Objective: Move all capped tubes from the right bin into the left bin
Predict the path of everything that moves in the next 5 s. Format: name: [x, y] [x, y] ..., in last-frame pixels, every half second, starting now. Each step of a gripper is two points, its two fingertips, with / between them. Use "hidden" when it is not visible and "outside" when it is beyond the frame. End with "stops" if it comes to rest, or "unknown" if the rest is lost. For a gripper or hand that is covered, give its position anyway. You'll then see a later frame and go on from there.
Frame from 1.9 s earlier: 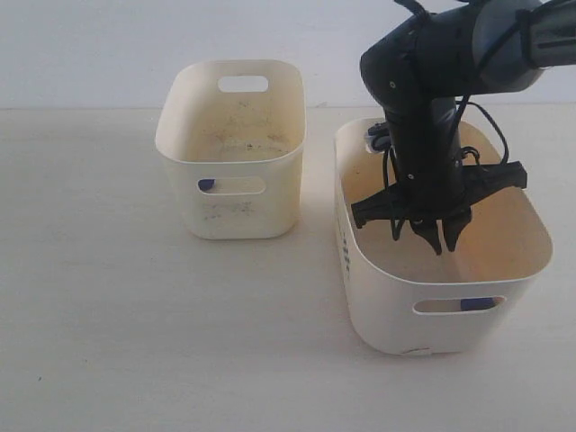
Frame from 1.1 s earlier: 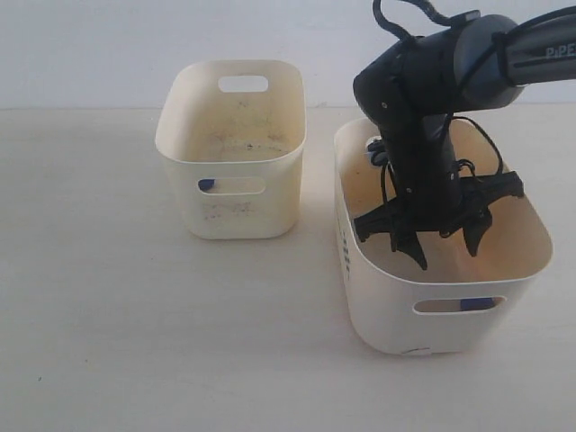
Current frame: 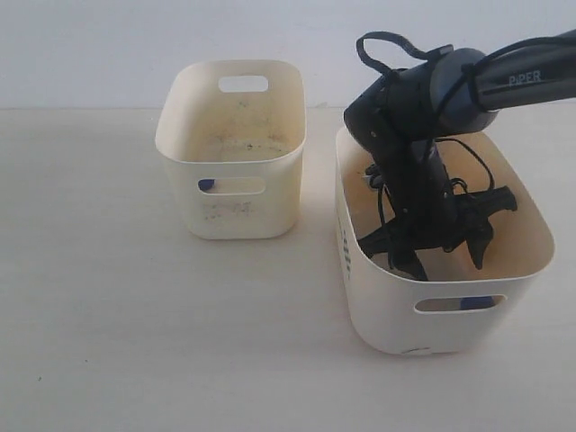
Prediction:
blue-capped clear tube: [468, 304] [468, 304] [409, 284] [415, 286] [431, 245] [434, 150] [295, 74] [248, 99] [242, 170] [231, 185] [227, 185]
robot's right gripper: [428, 281]/[480, 263] [427, 292]/[477, 272] [398, 254]/[449, 239] [394, 281]/[442, 272] [415, 251]/[445, 244] [412, 146]/[446, 141] [271, 53]/[299, 63] [221, 76]/[266, 91] [282, 61]/[283, 61] [406, 80]/[406, 80] [447, 122]/[448, 121]

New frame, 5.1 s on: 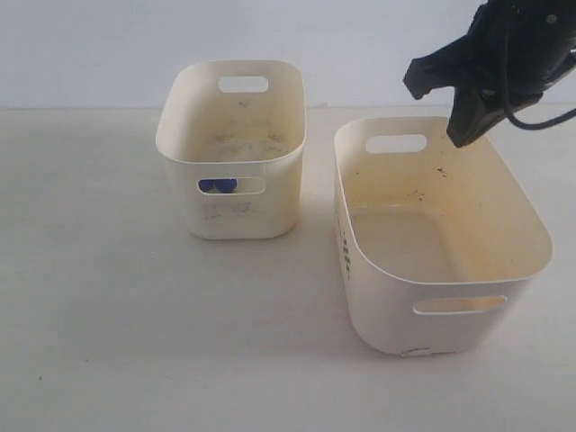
robot's right gripper: [454, 135]/[454, 134] [468, 159]/[468, 158] [460, 159]/[461, 159] [441, 183]/[442, 183] [420, 220]/[421, 220] [423, 246]/[424, 246] [425, 289]/[426, 289] [410, 318]/[411, 318] [430, 273]/[431, 273] [433, 289]/[434, 289] [432, 288]/[433, 288]

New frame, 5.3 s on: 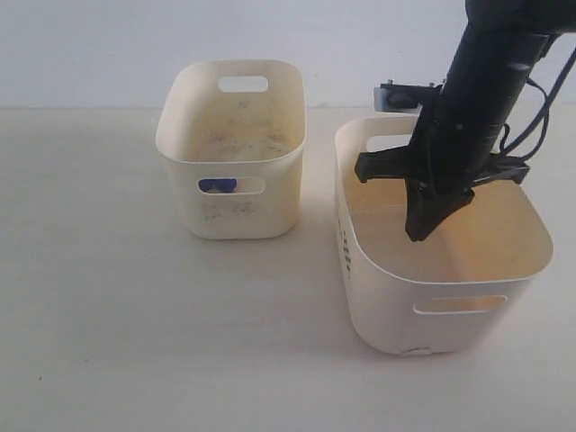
robot's right gripper: [413, 238]/[414, 238] [408, 202]/[409, 202] [418, 206]/[418, 206] [424, 206]/[423, 205] [426, 236]/[426, 236] [430, 250]/[430, 250] [434, 279]/[434, 278] [429, 282]/[421, 267] [438, 301]/[417, 260] [438, 303]/[416, 262] [436, 319]/[414, 280]

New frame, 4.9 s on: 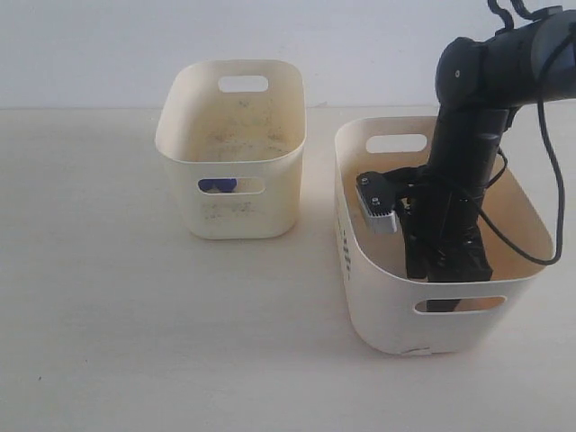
orange-capped clear tube: hidden hidden hidden [437, 317] [439, 317] [441, 312] [407, 225] [365, 116] [314, 26] [240, 18] [215, 74]
robot's right gripper: [436, 318]/[414, 278] [437, 323]/[412, 277] [437, 344]/[413, 293] [431, 332]/[415, 296] [444, 329]/[433, 305] [443, 326]/[432, 303] [431, 282]/[421, 259] [416, 184]/[411, 159] [289, 2]/outside [210, 14]/[237, 11] [197, 66]/[227, 60]

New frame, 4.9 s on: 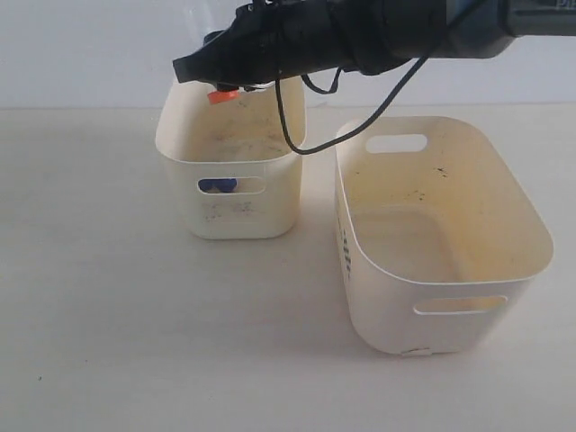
blue-capped clear tube: [226, 185] [250, 185] hidden hidden hidden hidden hidden hidden hidden hidden hidden
orange-capped clear tube: [212, 55] [231, 151] [248, 153] [264, 155] stops
robot's right gripper: [196, 67]/[222, 62] [182, 61]/[258, 45] outside [323, 83]/[324, 83] [336, 93]/[337, 92] outside outside outside outside stops

